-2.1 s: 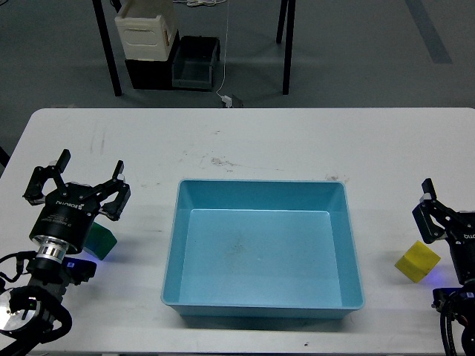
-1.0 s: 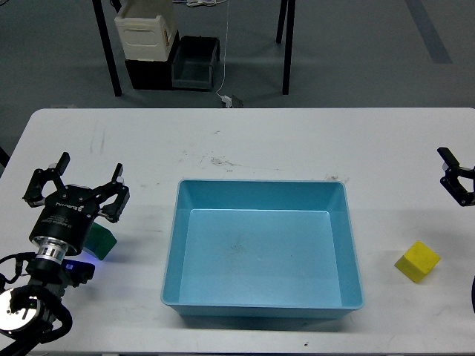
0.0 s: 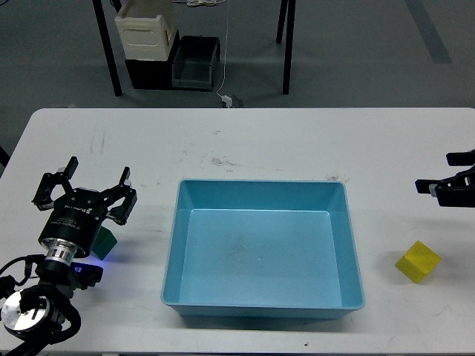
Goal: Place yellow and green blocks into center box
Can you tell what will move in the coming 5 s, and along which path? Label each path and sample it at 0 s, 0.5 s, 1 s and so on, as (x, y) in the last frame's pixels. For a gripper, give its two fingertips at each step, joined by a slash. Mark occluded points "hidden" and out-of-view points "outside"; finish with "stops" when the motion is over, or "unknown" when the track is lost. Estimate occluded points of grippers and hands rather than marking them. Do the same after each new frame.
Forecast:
yellow block: (417, 262) (417, 262) (417, 262) (417, 262) (417, 248) (418, 205) (410, 171) (315, 122) (279, 177) (281, 232) (276, 247)
left gripper: (75, 158)/(127, 168) (75, 157)/(127, 168) (75, 159)/(127, 170) (74, 160)/(126, 171) (73, 161)/(125, 171) (73, 162)/(125, 172) (73, 162)/(125, 172) (72, 162)/(123, 172) (67, 159)/(119, 168) (62, 157)/(115, 165) (54, 150)/(108, 159)
right gripper: (417, 186)/(448, 159) (431, 243)/(459, 214) (417, 265)/(442, 234) (415, 273)/(439, 242) (410, 263)/(434, 234) (408, 223)/(432, 197) (399, 191)/(422, 168) (308, 148)/(328, 116) (279, 200)/(293, 168) (284, 251)/(292, 222) (267, 239)/(277, 205)

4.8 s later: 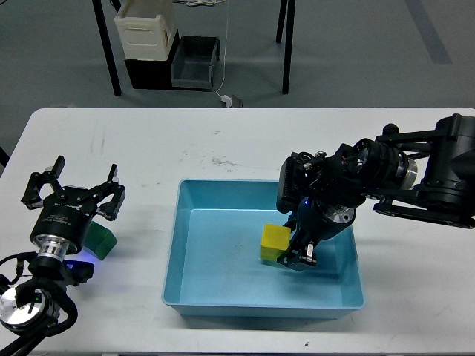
yellow block: (275, 243) (276, 253) stops
green block: (96, 240) (96, 240) (96, 240) (96, 240) (96, 240) (96, 240) (95, 241) (98, 241) (96, 246) (94, 164) (194, 188)
left gripper: (62, 157)/(114, 165) (45, 141)/(100, 151) (36, 88)/(43, 65) (53, 86)/(64, 76) (80, 147)/(109, 173) (75, 203)/(98, 237) (73, 218)/(96, 251) (94, 221)/(116, 253) (104, 224)/(119, 246) (96, 142)/(114, 162) (206, 166)/(217, 195)
right gripper: (279, 260)/(286, 231) (252, 214)/(267, 175) (263, 74)/(281, 70) (364, 37)/(364, 59) (462, 79)/(446, 109) (474, 100)/(463, 128) (474, 108)/(467, 135) (474, 113)/(467, 140) (474, 116)/(471, 143) (474, 118)/(473, 145) (474, 122)/(472, 149)

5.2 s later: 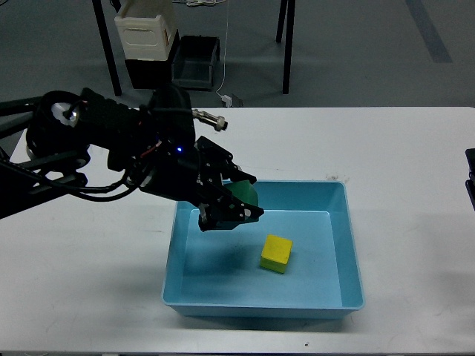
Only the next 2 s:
green block: (238, 201) (222, 243) (207, 242) stops
left gripper: (255, 179)/(263, 212) (263, 202)/(271, 239) (250, 134)/(261, 118) (177, 126)/(193, 109) (103, 142)/(145, 145)
right gripper: (474, 124)/(471, 151) (474, 124)/(471, 151) (474, 100)/(459, 118) (460, 127)/(458, 134) (440, 163)/(470, 162)

